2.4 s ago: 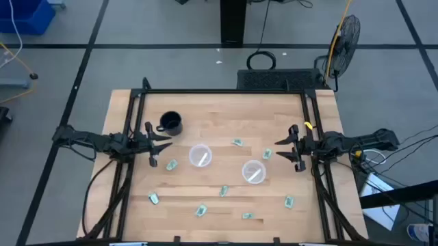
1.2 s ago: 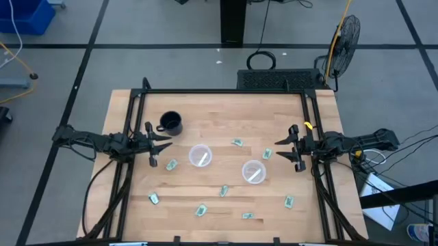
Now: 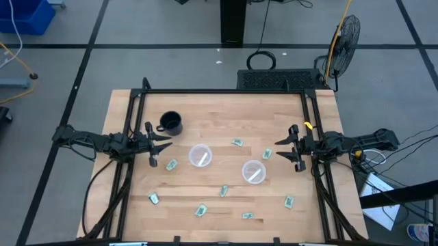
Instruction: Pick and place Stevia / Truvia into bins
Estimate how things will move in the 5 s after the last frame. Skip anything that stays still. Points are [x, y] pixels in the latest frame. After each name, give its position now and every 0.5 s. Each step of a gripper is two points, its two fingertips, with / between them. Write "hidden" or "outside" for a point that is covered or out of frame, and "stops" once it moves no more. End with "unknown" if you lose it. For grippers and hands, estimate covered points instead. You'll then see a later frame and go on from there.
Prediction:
green sweetener packet: [172, 165] [172, 165] [172, 165] [172, 165] [172, 165] [172, 165] [172, 165] [173, 165] [175, 164] [181, 160] [195, 156]
robot's left gripper: [172, 139]/[173, 143] [172, 139]/[173, 143] [172, 139]/[173, 143] [171, 137]/[172, 141] [175, 149]/[175, 153] [175, 148]/[176, 152] [172, 157]/[174, 160] [172, 160]/[174, 163] [173, 161]/[173, 161] [183, 158]/[183, 158] [199, 152]/[199, 152]
robot's right gripper: [276, 153]/[275, 145] [276, 153]/[275, 145] [276, 153]/[275, 145] [276, 153]/[275, 145] [276, 153]/[275, 145] [276, 153]/[275, 145] [276, 152]/[275, 144] [277, 152]/[276, 144] [275, 142]/[275, 135] stops

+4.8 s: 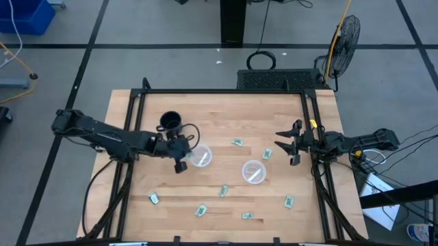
green sweetener packet: [190, 156] [201, 157] stops
robot's left gripper: [191, 151]/[191, 151] [201, 154]/[201, 154] [202, 155]/[202, 155] [203, 151]/[203, 156] [206, 135]/[207, 140] [211, 129]/[212, 134] stops
robot's right gripper: [275, 142]/[276, 135] [276, 141]/[276, 134] [275, 142]/[276, 134] [273, 141]/[274, 134] [257, 143]/[259, 135] [237, 136]/[240, 129] [235, 144]/[238, 138] [239, 143]/[241, 137] [243, 139]/[244, 137] [243, 137]/[243, 137] [259, 158]/[259, 158]

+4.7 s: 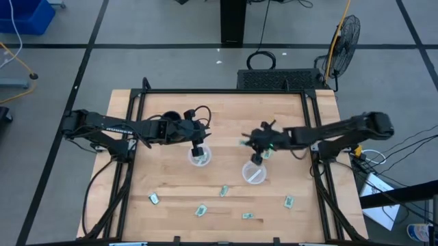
green sweetener packet: [244, 143] hidden hidden hidden [255, 172] stops
robot's left gripper: [210, 128]/[211, 133] [210, 128]/[211, 133] [210, 128]/[211, 133] [211, 141]/[212, 146] [185, 167]/[186, 172] [159, 185]/[160, 189] [156, 191]/[156, 196] [153, 191]/[153, 196] [155, 194]/[155, 195] [170, 188]/[170, 189] [189, 165]/[189, 165]
robot's right gripper: [246, 144]/[246, 144] [258, 166]/[258, 166] [255, 172]/[255, 172] [254, 171]/[255, 167] [251, 164]/[252, 160] [250, 156]/[251, 152] [250, 155]/[250, 151] [248, 154]/[248, 149] [248, 154]/[248, 149] [244, 153]/[244, 149] [244, 153]/[244, 149]

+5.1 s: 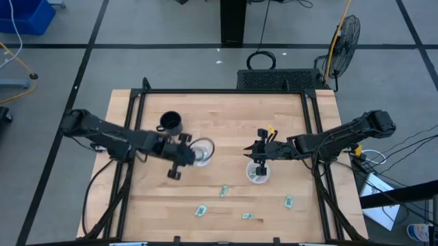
green sweetener packet: hidden hidden hidden hidden hidden hidden [267, 154] [266, 153] [267, 147] [263, 159] [257, 176]
robot's left gripper: [193, 159]/[193, 159] [201, 149]/[201, 150] [201, 151]/[201, 152] [202, 150]/[201, 153] [207, 144]/[207, 148] [212, 139]/[211, 143] stops
robot's right gripper: [244, 153]/[244, 149] [244, 153]/[244, 149] [244, 153]/[244, 149] [245, 152]/[245, 148] [259, 140]/[262, 134] [270, 151]/[272, 145] [267, 151]/[270, 146] [269, 149]/[269, 148] [266, 145]/[266, 145] [260, 147]/[260, 147] [256, 173]/[256, 172]

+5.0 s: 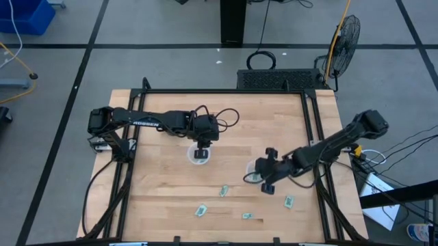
green sweetener packet: [289, 202] [289, 202] [289, 202] [289, 202] [289, 202] hidden hidden hidden hidden [260, 165] [256, 171]
robot's left gripper: [212, 139]/[211, 143] [212, 142]/[211, 146] [212, 144]/[211, 147] [212, 151]/[211, 155] [212, 153]/[211, 157] [216, 153]/[215, 157] [216, 153]/[215, 157] [216, 153]/[215, 156] [216, 151]/[215, 155] stops
robot's right gripper: [256, 173]/[256, 172] [258, 167]/[258, 167] [257, 168]/[258, 164] [267, 186]/[267, 183] [289, 197]/[292, 195] [292, 197]/[295, 194] [290, 199]/[293, 196] [292, 198]/[293, 197] [284, 191]/[284, 191] [264, 162]/[264, 162] [258, 168]/[258, 168]

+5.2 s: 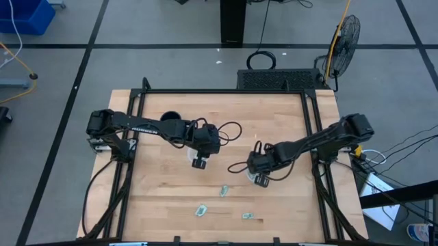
robot's left gripper: [214, 148]/[213, 152] [214, 148]/[213, 152] [214, 157]/[212, 161] [215, 180]/[212, 184] [226, 186]/[224, 190] [226, 186]/[225, 190] [227, 185]/[224, 190] [230, 186]/[226, 193] [228, 182]/[225, 189] [226, 181]/[223, 187] [225, 177]/[224, 177]
robot's right gripper: [259, 168]/[259, 168] [258, 170]/[259, 167] [257, 170]/[258, 166] [252, 170]/[253, 166] stops

